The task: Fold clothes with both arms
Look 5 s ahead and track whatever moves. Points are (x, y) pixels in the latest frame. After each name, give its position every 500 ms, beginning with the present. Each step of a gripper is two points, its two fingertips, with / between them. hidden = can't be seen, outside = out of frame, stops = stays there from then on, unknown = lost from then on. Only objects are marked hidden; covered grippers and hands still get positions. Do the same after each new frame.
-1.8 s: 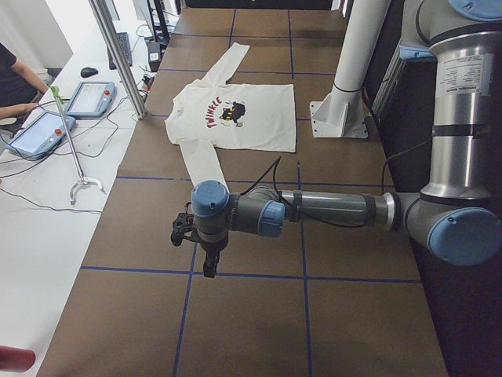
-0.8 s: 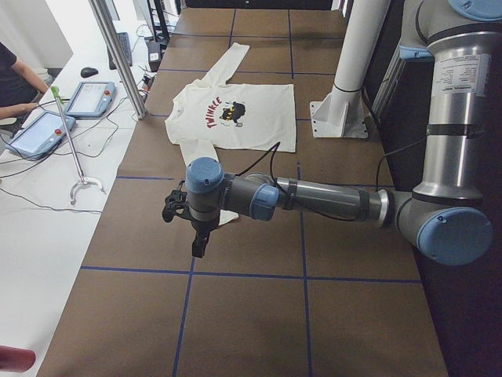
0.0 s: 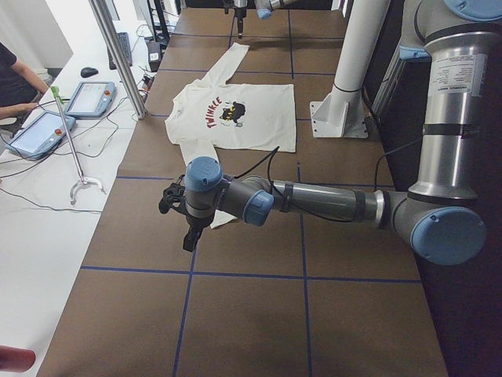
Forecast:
robot's right gripper: (241, 39)/(240, 34) (242, 45)/(241, 39) (242, 48)/(242, 42) (243, 49)/(242, 43) (242, 48)/(242, 46) (239, 47)/(239, 47) (222, 48)/(222, 48) (205, 46)/(206, 46) (208, 50)/(208, 50) (221, 70)/(221, 70) (229, 89)/(229, 89)

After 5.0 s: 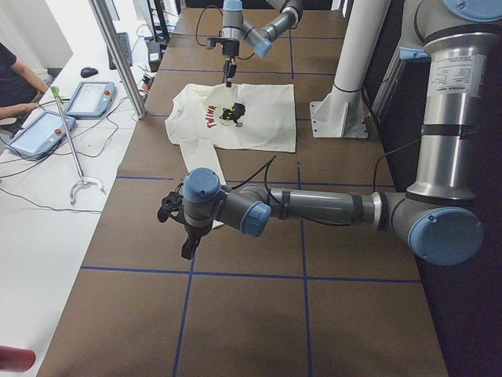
robot's left gripper: (191, 254)/(203, 230) (187, 256)/(200, 232) (186, 257)/(199, 232) (184, 255)/(197, 231) (185, 252)/(198, 228) (197, 230)/(203, 207) (210, 222)/(210, 200) (218, 223)/(217, 203) (221, 230)/(219, 211) (222, 232)/(220, 214) (222, 230)/(220, 217)
robot's right gripper: (229, 88)/(229, 88) (233, 93)/(233, 93) (237, 101)/(237, 101) (249, 121)/(246, 120) (247, 122)/(242, 119) (227, 100)/(227, 94) (219, 71)/(219, 62) (221, 55)/(221, 47) stops

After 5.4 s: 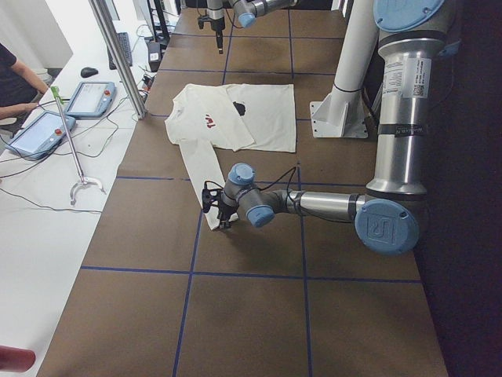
cream long-sleeved shirt: (225, 128) (225, 128) (225, 126) (225, 123) (227, 120) (229, 117) stops
robot's left gripper: (221, 228)/(220, 218) (220, 219)/(220, 219) (213, 190)/(213, 190) (205, 143)/(205, 142) (214, 87)/(214, 86) (234, 63)/(234, 63) (241, 71)/(241, 70) (250, 81)/(247, 75) (252, 84)/(247, 70) (246, 97)/(243, 82) (249, 119)/(249, 105)
robot's right gripper: (222, 54)/(222, 47) (222, 54)/(222, 46) (225, 53)/(225, 45) (232, 48)/(232, 40) (237, 46)/(237, 38) (238, 46)/(238, 38) (238, 46)/(238, 39) (238, 47)/(238, 39) (237, 47)/(237, 39) (243, 52)/(244, 45) (258, 62)/(260, 56)

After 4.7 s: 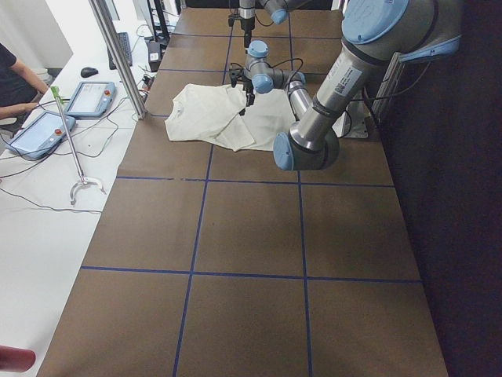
robot's left gripper: (247, 105)/(245, 91) (251, 125)/(252, 110) (255, 125)/(256, 110) (256, 124)/(257, 108) (256, 125)/(257, 109) (256, 126)/(257, 110) (260, 134)/(258, 119) (289, 146)/(283, 132) (297, 152)/(291, 140) (294, 153)/(288, 141) (291, 154)/(287, 142)
robot's right gripper: (248, 54)/(249, 47) (267, 68)/(268, 62) (284, 83)/(285, 75) (290, 91)/(291, 83) (290, 90)/(291, 86) (290, 87)/(290, 87) (289, 85)/(289, 85) stops

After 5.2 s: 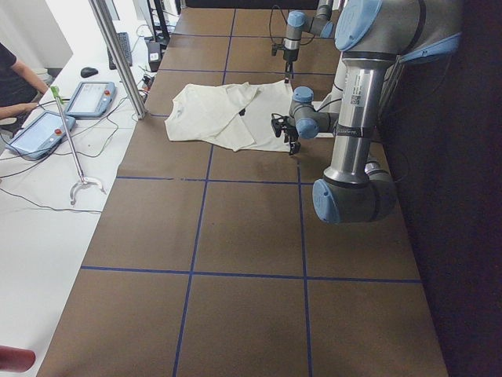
cream long-sleeved shirt: (231, 116) (231, 116) (231, 116) (231, 115) (231, 115) (239, 112) (252, 110) (259, 111) (253, 113) (246, 115) (239, 115)
robot's left gripper: (291, 154)/(286, 143) (291, 154)/(287, 144) (290, 154)/(288, 148) (290, 151)/(290, 150) (291, 147)/(291, 146) (296, 136)/(296, 135) (318, 117)/(318, 117) (322, 112)/(322, 112) (306, 114)/(306, 114) (285, 115)/(285, 115) (256, 115)/(256, 115)
robot's right gripper: (287, 83)/(287, 83) (287, 83)/(287, 83) (287, 83)/(287, 83) (287, 83)/(287, 82) (287, 82)/(287, 82) (292, 72)/(292, 72) (306, 61)/(306, 61) (304, 62)/(304, 62) (282, 61)/(282, 61) (264, 62)/(264, 62) (235, 62)/(236, 62)

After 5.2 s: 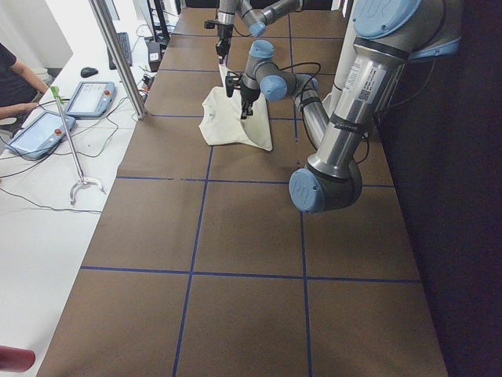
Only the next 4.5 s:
robot's left gripper: (243, 119)/(243, 119) (227, 133)/(227, 132) (215, 141)/(215, 141) (212, 144)/(212, 143) (211, 145)/(211, 145) (211, 143)/(211, 143) (211, 144)/(211, 139) (213, 141)/(211, 125) (215, 134)/(213, 119) (216, 133)/(213, 117)
robot's right gripper: (222, 65)/(222, 65) (211, 74)/(211, 74) (213, 79)/(214, 79) (213, 78)/(213, 78) (210, 77)/(210, 77) (210, 78)/(211, 78) (210, 78)/(211, 78) (214, 76)/(220, 73) (237, 77)/(242, 73) (248, 81)/(253, 76)

